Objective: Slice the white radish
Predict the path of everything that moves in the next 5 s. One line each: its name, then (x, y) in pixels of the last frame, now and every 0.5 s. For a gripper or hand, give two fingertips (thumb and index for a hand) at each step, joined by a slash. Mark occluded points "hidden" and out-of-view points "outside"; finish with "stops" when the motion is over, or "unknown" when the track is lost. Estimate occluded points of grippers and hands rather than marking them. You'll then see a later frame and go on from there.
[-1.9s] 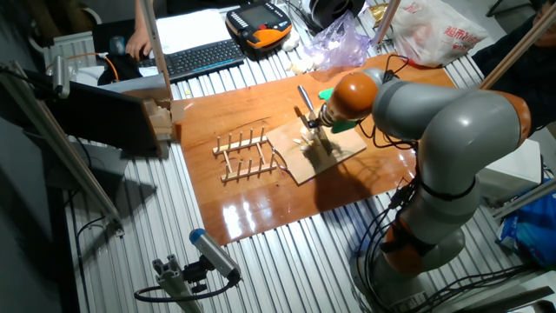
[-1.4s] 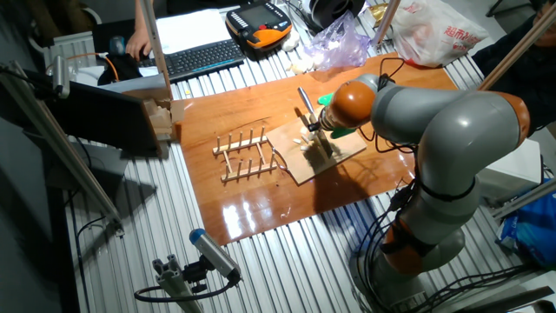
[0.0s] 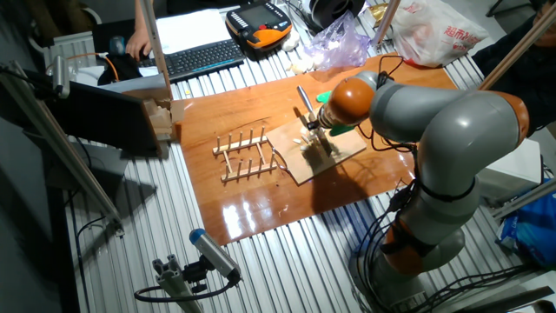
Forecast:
steel kitchen knife: (316, 124) (310, 118) (305, 113) (295, 112) (301, 105) (297, 103) (296, 103) (286, 110) (278, 122) stops
human hand: (146, 54)/(137, 60) (146, 54)/(137, 60) (146, 54)/(137, 60) (146, 52)/(139, 57) (259, 63)/(265, 79) (288, 93)/(291, 110) (230, 67)/(229, 79) (149, 38)/(143, 44) (142, 37)/(135, 43) stops
gripper: (315, 126)/(315, 126) (313, 121)/(313, 121) (305, 115)/(305, 115) (293, 114)/(293, 114) (299, 106)/(300, 106) (296, 105)/(297, 104) (295, 104)/(296, 104) (288, 110)/(288, 110) (277, 124)/(278, 124) stops

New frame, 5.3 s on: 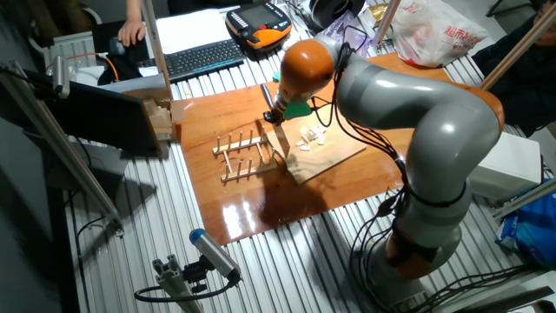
steel kitchen knife: (276, 123) (276, 123) (277, 124) (268, 127) (261, 131) (257, 138) (259, 143) stops
human hand: (141, 38)/(134, 43) (141, 38)/(134, 43) (141, 38)/(134, 43) (141, 39)/(134, 45) (141, 39)/(134, 45) (141, 39)/(134, 45) (141, 39)/(134, 45) (141, 39)/(134, 45) (157, 37)/(151, 43) (222, 37)/(222, 48) (226, 36)/(226, 47)
gripper: (276, 124)/(277, 123) (276, 124)/(277, 123) (276, 124)/(277, 124) (268, 127)/(268, 127) (261, 130)/(262, 130) (259, 136)/(260, 136) (260, 140)/(262, 139) (257, 137)/(269, 135) (273, 122)/(279, 120) (291, 116)/(291, 116) (299, 113)/(299, 113)

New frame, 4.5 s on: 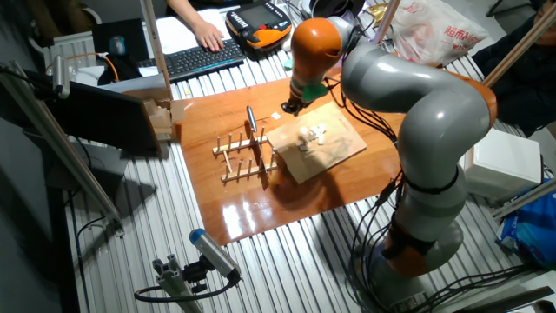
human hand: (222, 37)/(222, 48) (226, 36)/(226, 47) (230, 36)/(230, 47) (227, 35)/(226, 45) (220, 34)/(219, 43) (217, 34)/(215, 41) (217, 34)/(215, 41) (216, 36)/(215, 44) (218, 40)/(217, 50) (212, 44)/(206, 56) (218, 39)/(216, 50)

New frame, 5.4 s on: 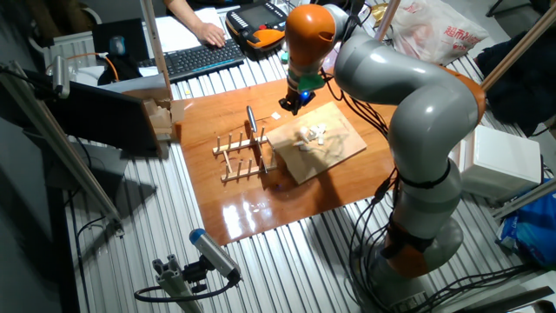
human hand: (223, 35)/(224, 44) (219, 34)/(218, 42) (129, 37)/(115, 43) (126, 43)/(120, 50) (128, 42)/(122, 49) (129, 42)/(123, 48) (128, 40)/(120, 47) (130, 39)/(122, 46) (135, 38)/(130, 45) stops

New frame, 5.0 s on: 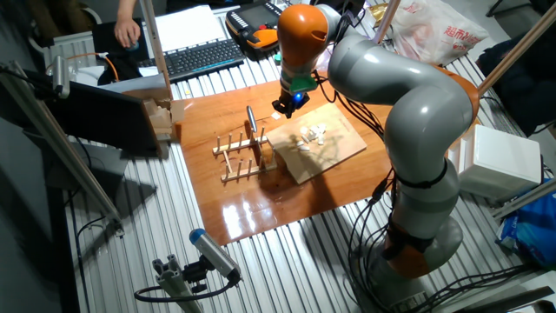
human hand: (138, 37)/(134, 44) (138, 37)/(134, 44) (150, 36)/(145, 44) (201, 39)/(200, 48) (211, 43)/(208, 54) (215, 41)/(212, 51) (223, 38)/(222, 46) stops

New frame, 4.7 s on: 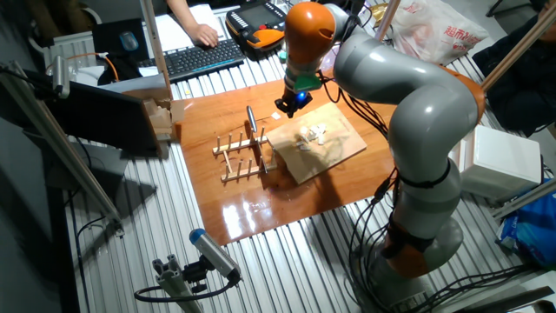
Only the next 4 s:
human hand: (217, 38)/(215, 45) (222, 39)/(221, 47) (227, 39)/(228, 49) (223, 39)/(224, 49) (215, 39)/(214, 47) (207, 38)/(203, 45) (201, 38)/(197, 46) stops

